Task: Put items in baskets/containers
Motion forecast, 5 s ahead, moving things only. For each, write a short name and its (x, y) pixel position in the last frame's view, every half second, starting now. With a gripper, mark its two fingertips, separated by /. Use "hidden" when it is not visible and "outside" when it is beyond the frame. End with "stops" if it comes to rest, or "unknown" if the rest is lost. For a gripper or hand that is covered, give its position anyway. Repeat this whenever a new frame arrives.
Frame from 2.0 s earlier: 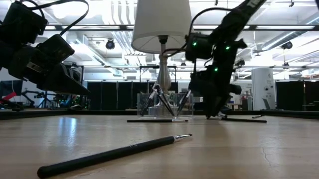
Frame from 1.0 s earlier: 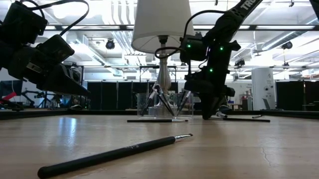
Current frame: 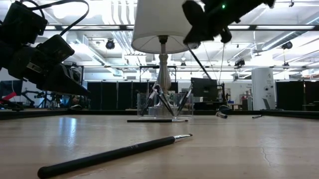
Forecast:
thin black makeup brush: (199, 63) (189, 66) (178, 69) (177, 83) (180, 84) (179, 96) stops
robot's left gripper: (87, 93)/(87, 93) (87, 93)/(87, 93) (87, 93)/(87, 93) (87, 93)/(87, 93) (87, 93)/(87, 93) (87, 93)/(87, 93) (89, 93)/(89, 93) (96, 82)/(96, 82) (109, 93)/(109, 93) (112, 98)/(112, 98) (115, 99)/(115, 99)
robot's right gripper: (184, 43)/(184, 43) (186, 41)/(186, 41) (178, 45)/(178, 45) (174, 59)/(174, 59) (175, 63)/(175, 63) (174, 65)/(177, 66) (178, 53)/(180, 53) (192, 46)/(193, 46) (190, 107)/(191, 106) (188, 112)/(189, 111) (185, 121)/(185, 120)

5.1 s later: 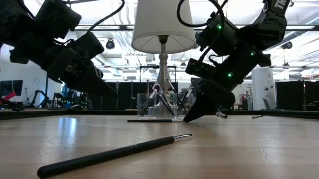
thin black brush with silver ferrule: (158, 121) (151, 116) (135, 103) (132, 99) (131, 96) (131, 79) (134, 69) (143, 75) (146, 90) (146, 98) (146, 100)
robot's left gripper: (117, 97)/(117, 97) (122, 96)/(122, 95) (132, 86)/(132, 86) (145, 96)/(145, 97) (144, 93)/(144, 94) (142, 69)/(143, 69) (138, 62)/(139, 62) (146, 65)/(146, 65) (145, 79)/(147, 78) (143, 78)/(145, 77) (119, 72)/(119, 72)
robot's right gripper: (185, 121)/(185, 121) (177, 111)/(177, 111) (157, 81)/(157, 81) (154, 77)/(154, 77) (153, 70)/(153, 70) (191, 30)/(192, 30) (208, 40)/(208, 40) (206, 38)/(206, 38) (205, 37)/(205, 37) (205, 37)/(205, 37) (213, 56)/(213, 56)

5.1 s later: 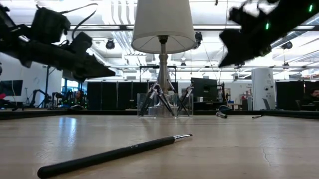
thick black makeup brush: (222, 115) (222, 115) (222, 115) (222, 115) (222, 115) (222, 115) (223, 115) (236, 105) (216, 57) (176, 64) (168, 75)
robot's left gripper: (115, 74)/(115, 74) (107, 81)/(107, 81) (105, 84)/(105, 84) (105, 84)/(105, 84) (104, 86)/(104, 86) (103, 89)/(103, 89) stops
robot's right gripper: (219, 66)/(219, 66) (238, 104)/(239, 104) (220, 98)/(227, 100) (211, 104)/(221, 106) (212, 116)/(222, 116) (214, 118)/(220, 118) (215, 117)/(218, 117) (224, 103)/(227, 103) (209, 46)/(210, 48) (166, 44)/(167, 44) (166, 58)/(167, 58)

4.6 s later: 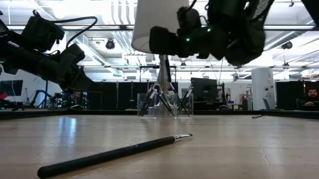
thick black makeup brush: (167, 66) (168, 77) (168, 89) (165, 99) stops
robot's left gripper: (102, 90)/(102, 90) (102, 90)/(102, 90) (102, 90)/(102, 90) (102, 91)/(102, 91) (85, 94)/(85, 94) (0, 64)/outside outside outside outside outside outside
robot's right gripper: (164, 47)/(165, 47) (167, 60)/(168, 61) (164, 72)/(168, 73) (161, 73)/(166, 73) (178, 56)/(178, 56) (191, 51)/(191, 51) (195, 47)/(195, 47) stops

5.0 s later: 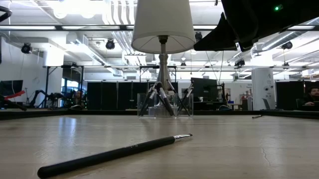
black eyeshadow brush: hidden hidden hidden (9, 78) (66, 62) (94, 45) (102, 27) (104, 26) (130, 28) (169, 68) (179, 86)
robot's left gripper: outside outside outside (27, 65)/(27, 65) (85, 31)/(85, 31) (111, 3)/(111, 3) outside outside (116, 7)/(115, 3) (102, 15)/(102, 15) (100, 18)/(100, 18)
robot's right gripper: (196, 48)/(196, 48) (196, 48)/(196, 48) (196, 48)/(196, 48) (197, 50)/(197, 50) (187, 50)/(187, 50) (145, 43)/(147, 45) (113, 9)/(119, 17) (102, 7)/(107, 13) (119, 18)/(119, 18) (171, 58)/(172, 58) (181, 73)/(181, 73)

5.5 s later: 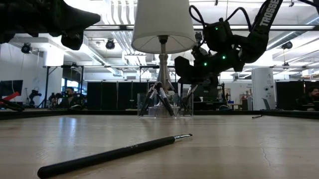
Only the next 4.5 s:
black eyeshadow brush: (181, 95) (182, 96) (183, 96) (188, 99) stops
slim black detail brush: (257, 117) (257, 117) (257, 117) (257, 117) (257, 117) (257, 117) (258, 117) (259, 117) (253, 113) (249, 106)
robot's left gripper: (100, 19)/(100, 19) (100, 19)/(100, 19) (100, 21)/(100, 21) (99, 25)/(99, 25) (99, 27)/(99, 27) stops
robot's right gripper: (179, 82)/(179, 82) (176, 82)/(180, 83) (179, 71)/(184, 73) (208, 57)/(208, 57) (263, 91)/(263, 91) (260, 103)/(268, 104) (258, 107)/(267, 109) (255, 116)/(263, 117) (244, 118)/(246, 118) (238, 108)/(239, 108)

